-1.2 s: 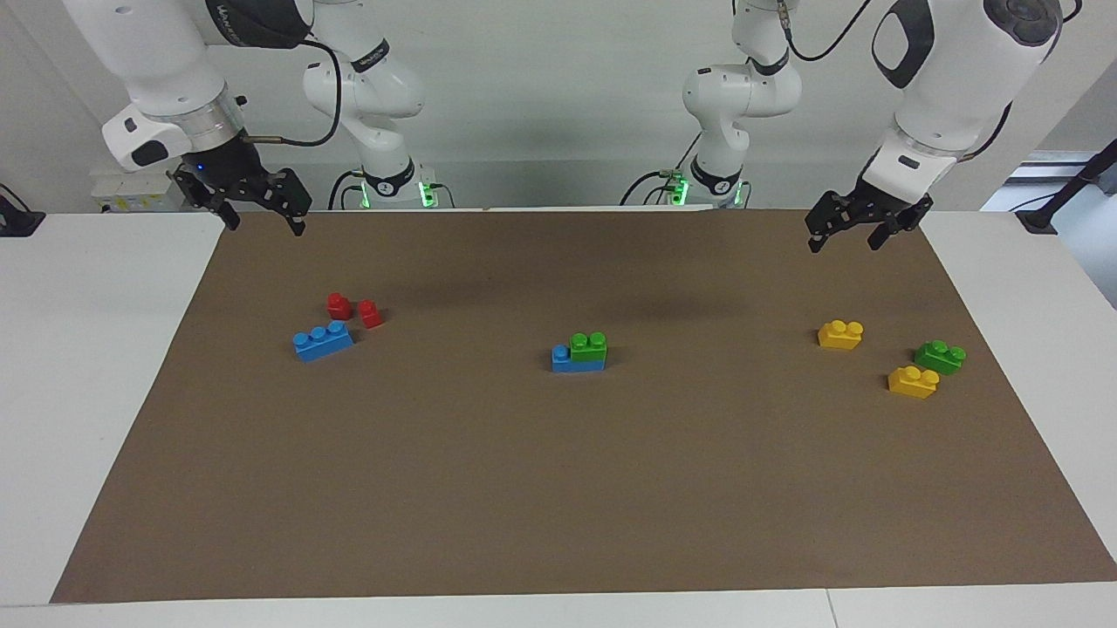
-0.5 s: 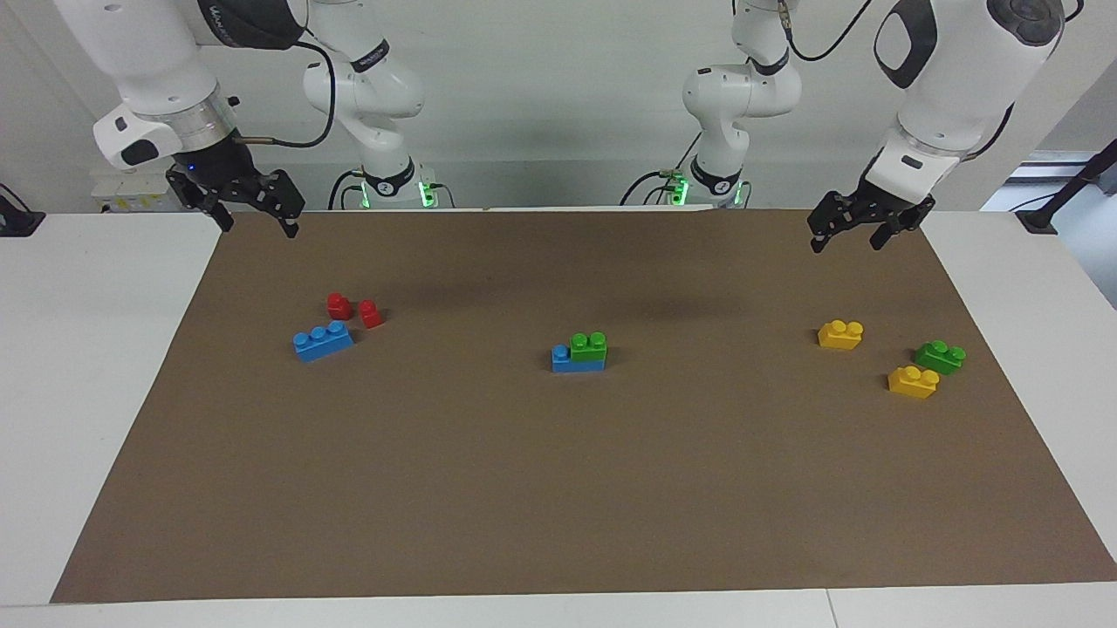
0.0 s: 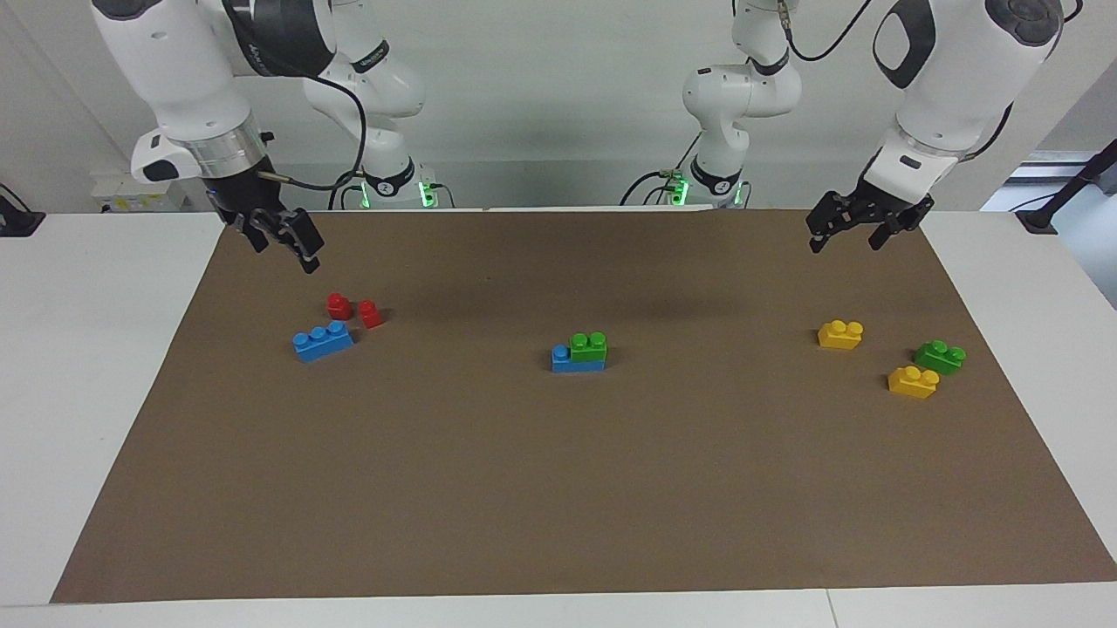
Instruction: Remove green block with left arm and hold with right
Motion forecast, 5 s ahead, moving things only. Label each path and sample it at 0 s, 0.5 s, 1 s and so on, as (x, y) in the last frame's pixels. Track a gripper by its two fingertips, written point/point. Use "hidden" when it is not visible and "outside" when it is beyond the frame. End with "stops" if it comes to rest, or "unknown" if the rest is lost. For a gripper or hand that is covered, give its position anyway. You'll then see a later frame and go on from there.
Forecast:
robot's left gripper: (819, 248)/(874, 244) (801, 254)/(847, 239) (723, 272)/(749, 241) (664, 292)/(666, 253) (617, 328)/(611, 289) (610, 347)/(599, 309) (603, 355)/(592, 317) (601, 361)/(589, 324) (601, 365)/(588, 329) (596, 362)/(592, 347) (597, 360)/(593, 347)
robot's right gripper: (264, 249)/(312, 268) (383, 281)/(402, 316) (458, 301)/(464, 343) (502, 321)/(504, 362) (534, 338)/(536, 378) (557, 346)/(559, 384) (562, 356)/(564, 385) (563, 366)/(564, 380) stops

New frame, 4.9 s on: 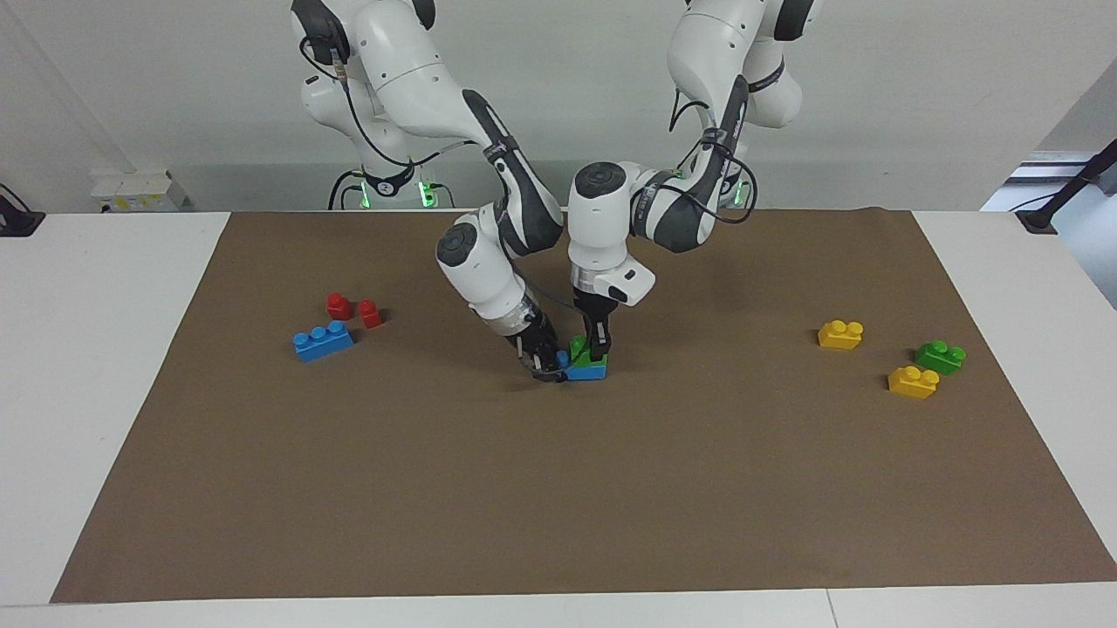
green block: (588, 352) (619, 336) (668, 332) (735, 341) (806, 348) (836, 376) (838, 392) stops
long blue block: (579, 366) (552, 370) (472, 371) (357, 371) (368, 384) stops
robot's left gripper: (596, 361)/(593, 348) (620, 345)/(615, 332) (671, 340)/(668, 325) (747, 354)/(747, 339) (817, 361)/(819, 347) (846, 387)/(848, 373) (851, 404)/(852, 391) (850, 410)/(852, 393) (856, 413)/(864, 377) (871, 367)/(900, 341) (868, 307)/(916, 295)
robot's right gripper: (563, 366)/(564, 380) (560, 370)/(560, 383) (433, 368)/(432, 384) (345, 375)/(342, 390) (357, 385)/(355, 400) (353, 372)/(347, 409) (332, 342)/(330, 382) (282, 284)/(300, 316) (243, 235)/(289, 248) (216, 220)/(278, 226) (215, 223)/(277, 228)

